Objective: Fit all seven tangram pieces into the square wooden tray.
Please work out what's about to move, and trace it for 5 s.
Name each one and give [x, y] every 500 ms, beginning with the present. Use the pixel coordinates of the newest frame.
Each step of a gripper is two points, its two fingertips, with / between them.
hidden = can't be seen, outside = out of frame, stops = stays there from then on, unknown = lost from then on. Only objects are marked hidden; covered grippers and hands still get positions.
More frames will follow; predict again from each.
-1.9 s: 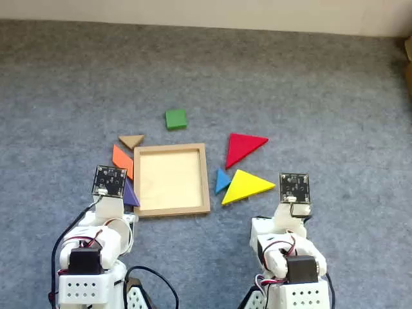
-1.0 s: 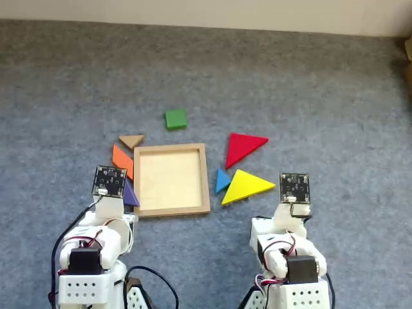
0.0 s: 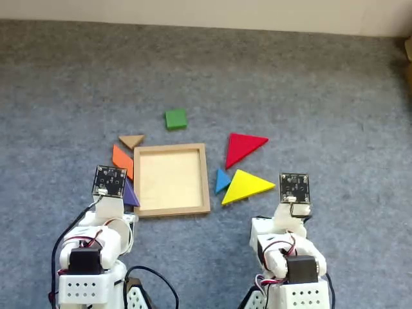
right gripper: [260, 217]/[281, 217] [260, 217]/[281, 217] [258, 217]/[279, 217] [256, 217]/[277, 217] [258, 217]/[279, 217] [259, 217]/[280, 217] [263, 209]/[283, 209] [267, 198]/[288, 200] [269, 188]/[290, 190] [260, 175]/[281, 179] [233, 155]/[254, 160]

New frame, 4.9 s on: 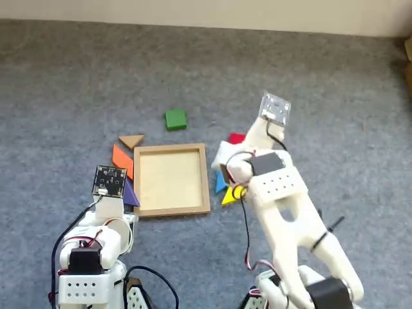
right gripper: [234, 159]/[255, 164] [228, 137]/[249, 145] [233, 135]/[252, 147] [236, 134]/[254, 149] [236, 137]/[254, 153] [241, 136]/[259, 151] [231, 142]/[253, 154] [228, 144]/[251, 154] [229, 143]/[253, 154] [230, 143]/[255, 153] [230, 139]/[254, 151]

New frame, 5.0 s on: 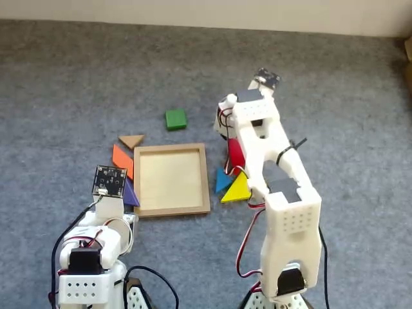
large red triangle: [241, 152] [232, 157] [227, 158] [226, 160] [226, 164] [225, 166] [225, 167] [226, 166] [228, 166] stops
right gripper: [230, 139]/[254, 151] [216, 143]/[244, 152] [212, 144]/[242, 147] [212, 153]/[241, 150] [207, 163]/[236, 157] [204, 166]/[233, 159] [203, 166]/[232, 160] [204, 164]/[234, 159] [207, 163]/[237, 158] [209, 166]/[238, 160] [209, 169]/[238, 161]

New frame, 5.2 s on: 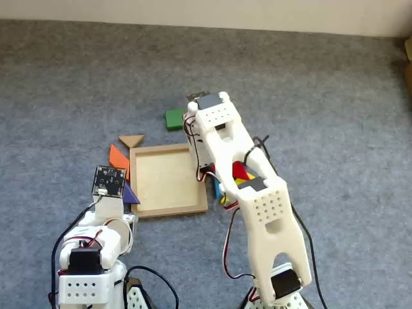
large red triangle: [230, 167] [230, 167] [230, 160] [218, 164] [203, 169] [194, 182] [195, 180] [194, 181] [192, 179] [187, 181] [184, 183]
right gripper: [209, 170]/[238, 162] [210, 169]/[239, 162] [209, 162]/[239, 155] [195, 169]/[226, 158] [181, 173]/[211, 162] [171, 187]/[201, 176] [173, 185]/[202, 174] [180, 189]/[206, 177] [198, 179]/[220, 170] [198, 185]/[218, 175] [193, 191]/[212, 179]

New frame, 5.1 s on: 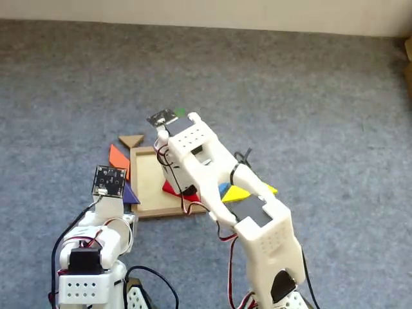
right gripper: [192, 192]/[211, 180] [191, 189]/[210, 177] [185, 172]/[205, 160] [197, 166]/[217, 156] [210, 169]/[231, 160] [227, 176]/[247, 169] [233, 176]/[254, 175] [237, 174]/[256, 180] [240, 173]/[258, 185] [243, 171]/[260, 189] [246, 172]/[263, 189]

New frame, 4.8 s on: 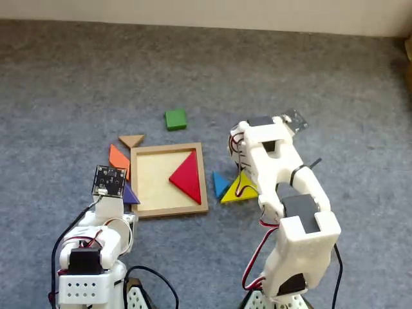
large yellow triangle: [247, 188] [243, 184] [242, 182] [242, 182] [242, 182] [241, 182] [243, 180] [245, 175] [243, 176] stops
right gripper: [243, 172]/[261, 190] [250, 171]/[265, 189] [255, 158]/[270, 174] [246, 162]/[264, 176] [237, 166]/[257, 179] [228, 170]/[251, 182] [230, 168]/[252, 180] [230, 163]/[254, 173] [225, 165]/[251, 172] [222, 168]/[250, 173] [222, 169]/[250, 175]

